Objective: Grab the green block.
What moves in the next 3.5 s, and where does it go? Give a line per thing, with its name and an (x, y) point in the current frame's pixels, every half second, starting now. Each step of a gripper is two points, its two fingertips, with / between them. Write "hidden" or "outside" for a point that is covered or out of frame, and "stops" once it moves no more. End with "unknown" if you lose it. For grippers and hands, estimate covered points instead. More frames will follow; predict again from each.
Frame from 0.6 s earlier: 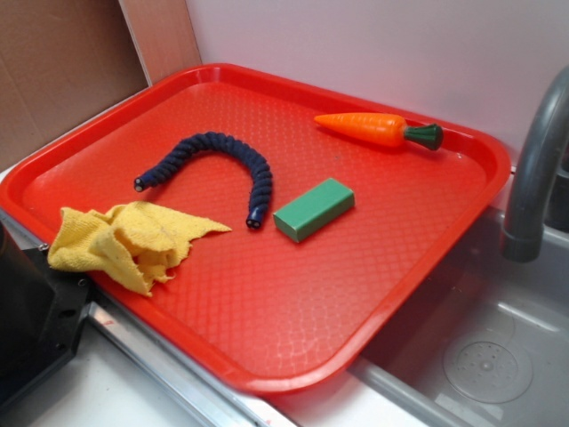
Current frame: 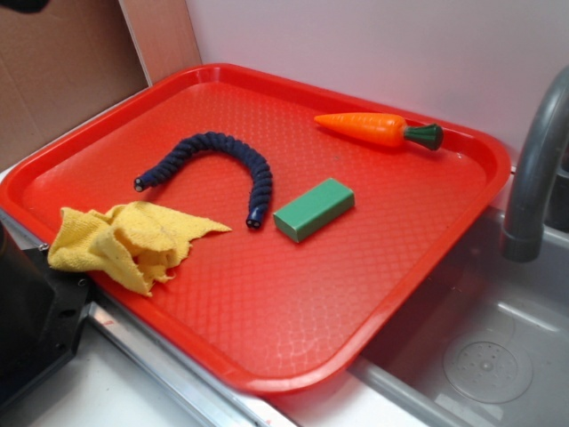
green block: (314, 210) (314, 210) (314, 210) (314, 210) (314, 210) (311, 206) (294, 184) (234, 68)
robot's right gripper: outside/(40, 22) (92, 42)/(151, 49) (217, 99)/(278, 116) (287, 162)/(345, 190) (309, 201)/(362, 233) (314, 208)/(353, 231) (299, 183)/(334, 204) (212, 56)/(250, 68)

